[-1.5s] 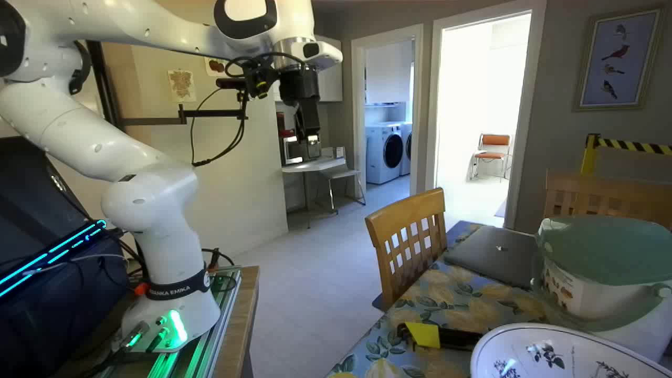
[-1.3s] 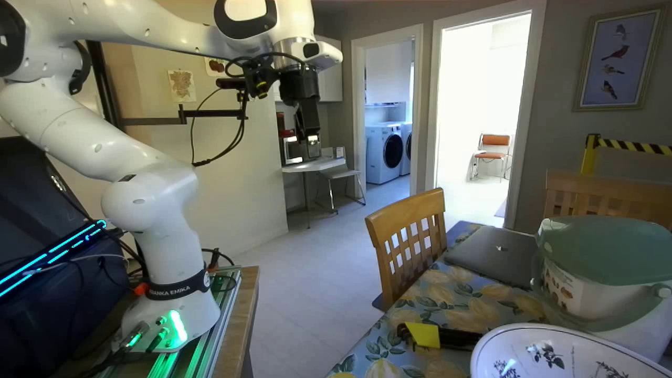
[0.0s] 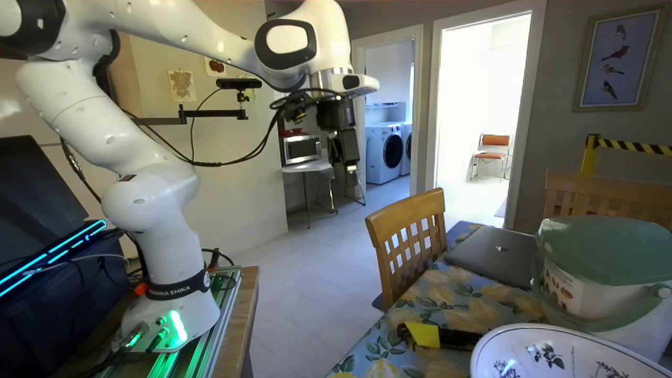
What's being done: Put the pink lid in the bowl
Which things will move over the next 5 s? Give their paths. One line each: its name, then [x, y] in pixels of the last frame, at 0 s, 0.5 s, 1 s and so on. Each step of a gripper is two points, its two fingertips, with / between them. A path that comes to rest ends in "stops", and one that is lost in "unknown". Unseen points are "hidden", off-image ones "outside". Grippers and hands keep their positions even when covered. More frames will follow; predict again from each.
gripper: [353, 186]/[342, 184] [375, 250]/[367, 233] [402, 314]/[401, 282] [404, 311]/[403, 279] [395, 347]/[402, 310] outside/[417, 352] outside/[424, 362] outside/[420, 371] outside outside outside

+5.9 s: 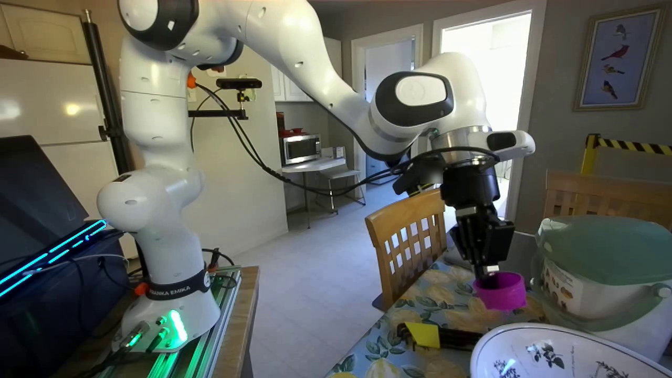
pink lid: [501, 291] [508, 289] [531, 312] [556, 336] hidden hidden hidden hidden hidden hidden hidden
gripper: [492, 293]/[490, 292] [497, 291]/[494, 290] [535, 292]/[531, 292] [543, 325]/[539, 323] outside/[564, 376] outside outside outside outside outside/[611, 349] outside/[585, 294]

